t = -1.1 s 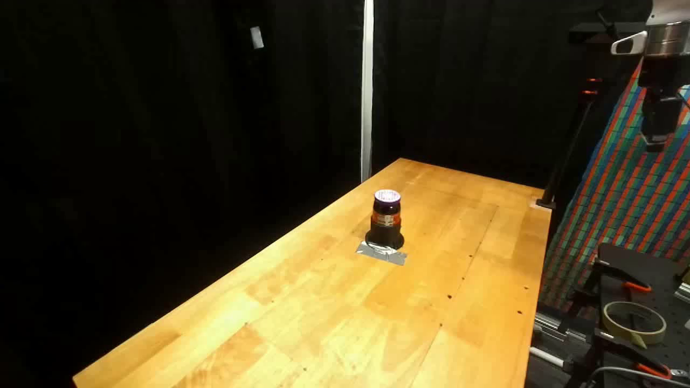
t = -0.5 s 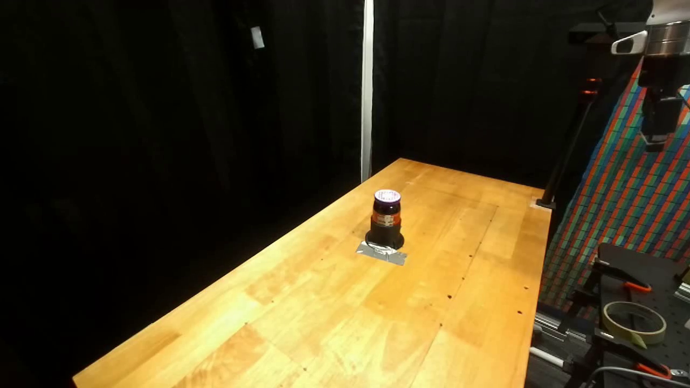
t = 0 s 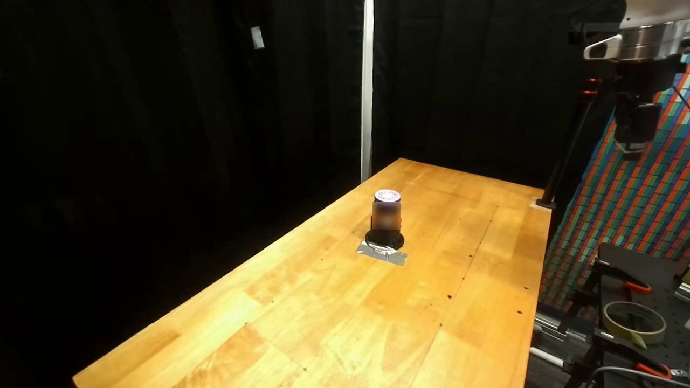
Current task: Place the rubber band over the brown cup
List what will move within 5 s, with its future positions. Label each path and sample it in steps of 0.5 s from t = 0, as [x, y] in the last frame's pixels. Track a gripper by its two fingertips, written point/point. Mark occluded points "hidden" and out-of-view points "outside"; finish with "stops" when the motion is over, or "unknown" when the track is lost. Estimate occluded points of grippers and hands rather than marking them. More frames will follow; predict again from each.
rubber band: [631, 153] [540, 168] [450, 173] [411, 173] [400, 181] [388, 190] [381, 197] [387, 201] [392, 202] [397, 203] [401, 204]
gripper: [619, 141]/[629, 158] [539, 156]/[536, 174] [457, 164]/[441, 180] [418, 165]/[401, 181] [397, 175]/[380, 190] [387, 184]/[370, 199] [387, 191]/[370, 207] [395, 197]/[378, 213] [403, 195]/[387, 211] [412, 197]/[397, 214] [424, 195]/[410, 212]

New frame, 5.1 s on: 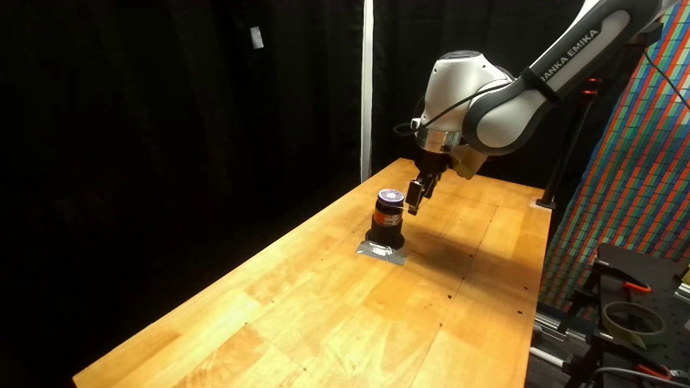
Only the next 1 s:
gripper: [426, 197]/[413, 213] [429, 206]/[424, 212] [426, 203]/[425, 204]

